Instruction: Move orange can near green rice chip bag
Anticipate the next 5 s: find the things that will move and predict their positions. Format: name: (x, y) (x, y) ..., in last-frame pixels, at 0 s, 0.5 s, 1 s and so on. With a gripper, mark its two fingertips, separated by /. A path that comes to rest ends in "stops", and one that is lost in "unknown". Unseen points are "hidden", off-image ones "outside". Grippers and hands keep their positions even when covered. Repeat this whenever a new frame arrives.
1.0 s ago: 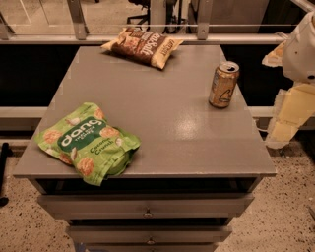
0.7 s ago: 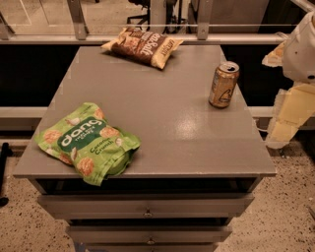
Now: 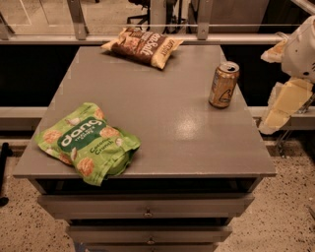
orange can: (224, 85) (224, 85) (224, 85) (224, 85) (224, 85) (224, 85) (226, 77) (224, 69) (214, 74) (177, 96) (151, 110)
robot gripper: (264, 130)/(263, 57) (255, 118)/(262, 57) (243, 107)/(257, 57) (231, 103)/(246, 60) (220, 99)/(234, 63) (212, 92)/(223, 68) (213, 78)/(221, 60) (211, 69)/(220, 52) (202, 74)/(210, 56) (165, 97)/(172, 78) (139, 112)/(146, 92)

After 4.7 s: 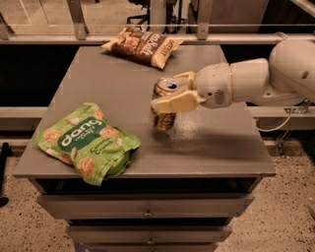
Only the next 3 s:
orange can: (165, 104) (144, 114) (129, 123) (126, 123) stops
green rice chip bag: (87, 143) (87, 145) (82, 147) stops
robot gripper: (153, 105)/(160, 86) (132, 116)/(139, 96) (116, 126)/(121, 104) (115, 135)/(121, 96) (133, 133)/(139, 84) (159, 124)/(166, 69) (186, 115)/(193, 55)

